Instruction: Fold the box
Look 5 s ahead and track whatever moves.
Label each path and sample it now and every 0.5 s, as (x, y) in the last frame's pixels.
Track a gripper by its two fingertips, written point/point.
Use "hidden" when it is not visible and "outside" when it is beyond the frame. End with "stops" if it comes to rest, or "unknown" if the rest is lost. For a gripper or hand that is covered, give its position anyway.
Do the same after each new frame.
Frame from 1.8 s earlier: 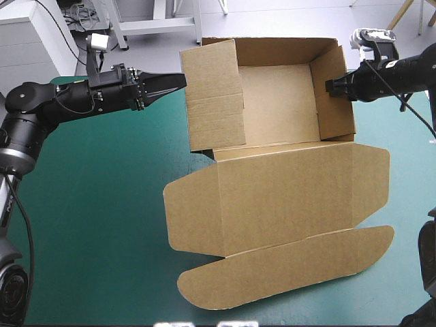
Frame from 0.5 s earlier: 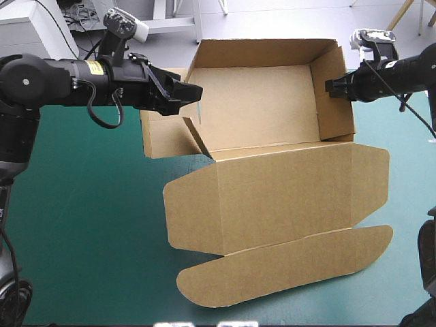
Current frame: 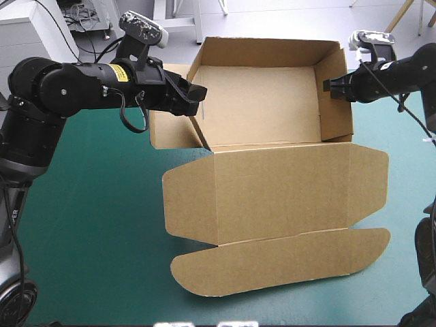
brown cardboard box: (269, 164) (255, 167) (253, 169) (244, 162) (236, 151) (235, 146) (244, 148) (247, 149) (246, 154) (242, 162) (234, 163)
left gripper: (206, 89)/(203, 99) (176, 85)/(175, 97) (99, 64)/(96, 76) (65, 112)/(65, 120) (105, 106)/(105, 114) (137, 98)/(137, 105) (159, 88)/(159, 93) (171, 78)/(172, 84) (180, 77)/(181, 85) (187, 85)/(187, 94) (181, 92)/(180, 103)
right gripper: (331, 95)/(338, 93) (314, 100)/(321, 98) (313, 102)/(320, 100) (309, 94)/(317, 91) (302, 88)/(310, 86) (300, 86)/(307, 84) (302, 89)/(310, 87) (302, 89)/(310, 87) (299, 91)/(307, 89) (293, 95)/(301, 92) (287, 97)/(294, 95)

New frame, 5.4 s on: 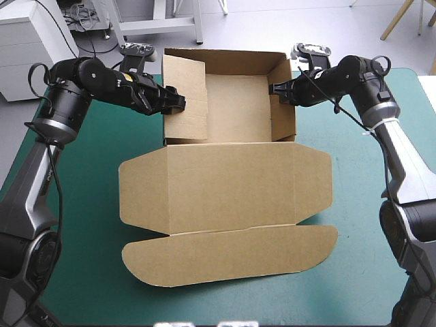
brown cardboard box: (228, 167) (224, 172) (233, 177) (228, 185) (225, 190) (224, 189) (224, 187) (224, 187) (224, 187) (224, 188) (228, 190)
left gripper: (177, 92)/(176, 108) (175, 99)/(168, 114) (180, 121)/(172, 123) (179, 129)/(170, 130) (178, 133)/(170, 133) (181, 124)/(170, 124) (182, 112)/(169, 114) (155, 90)/(147, 113) (124, 136)/(113, 160) (100, 182)/(88, 206) (91, 195)/(80, 219)
right gripper: (280, 100)/(287, 98) (277, 106)/(284, 104) (282, 111)/(289, 109) (280, 123)/(288, 121) (278, 131)/(287, 130) (275, 126)/(291, 125) (273, 120)/(295, 120) (276, 110)/(299, 110) (268, 121)/(292, 121) (263, 135)/(286, 134) (269, 139)/(284, 138)

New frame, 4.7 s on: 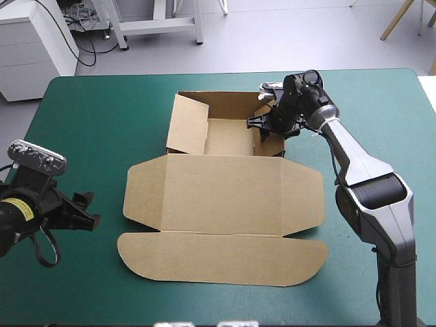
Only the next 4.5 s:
brown cardboard box: (224, 188) (231, 192) (291, 189) (351, 186) (369, 189) (377, 192) stops
left gripper: (92, 194)/(80, 219) (91, 195)/(79, 219) (91, 195)/(79, 219) (91, 194)/(78, 219) (89, 194)/(77, 219) (87, 193)/(76, 219) (85, 191)/(73, 217) (83, 187)/(67, 210) (78, 193)/(71, 212) (67, 215)/(91, 227)
right gripper: (262, 140)/(285, 138) (275, 138)/(283, 137) (344, 144)/(351, 144) (413, 150)/(421, 151) (431, 156)/(435, 160) (435, 162)/(435, 168) outside outside (347, 143)/(364, 144) (358, 214)/(364, 213)

